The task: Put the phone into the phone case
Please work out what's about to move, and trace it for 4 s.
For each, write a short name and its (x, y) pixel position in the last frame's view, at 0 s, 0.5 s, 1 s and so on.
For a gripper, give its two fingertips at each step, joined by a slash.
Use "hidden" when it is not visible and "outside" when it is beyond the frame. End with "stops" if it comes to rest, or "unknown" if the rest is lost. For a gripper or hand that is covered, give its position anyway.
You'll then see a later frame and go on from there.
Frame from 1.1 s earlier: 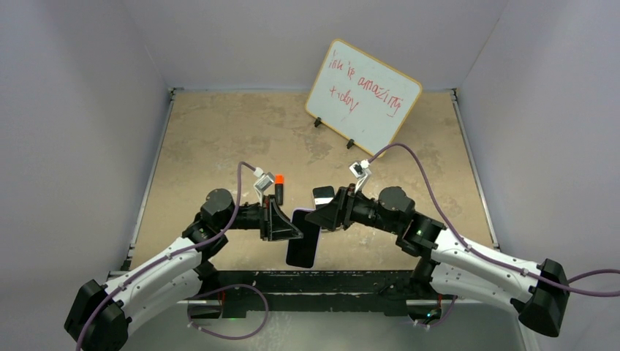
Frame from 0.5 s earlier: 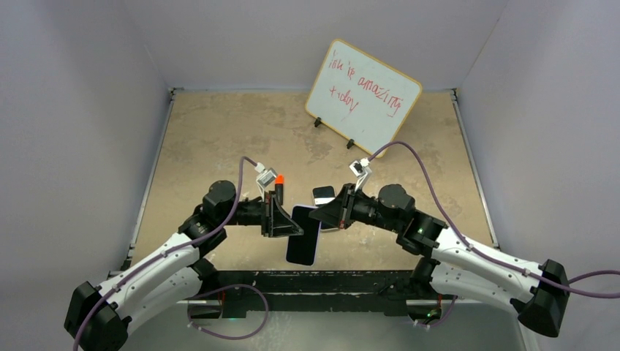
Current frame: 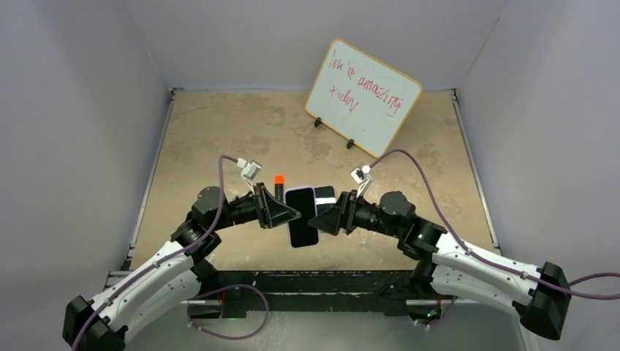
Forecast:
black phone in lavender case: (301, 217) (301, 206) (299, 204) (269, 170) (248, 154) (244, 159) (241, 163) stops
robot's left gripper: (300, 211)/(300, 212) (299, 200)/(300, 201) (297, 198)/(298, 199) (268, 168)/(270, 167) (245, 150)/(247, 149) (241, 156)/(245, 153) (222, 152)/(239, 145) (254, 152)/(274, 152) (258, 154)/(275, 161)
robot's right gripper: (309, 221)/(318, 218) (309, 227)/(310, 227) (307, 227)/(313, 226) (314, 223)/(326, 221) (314, 224)/(327, 220) (312, 223)/(326, 219) (316, 218)/(332, 217) (331, 189)/(354, 196) (337, 172)/(364, 178)

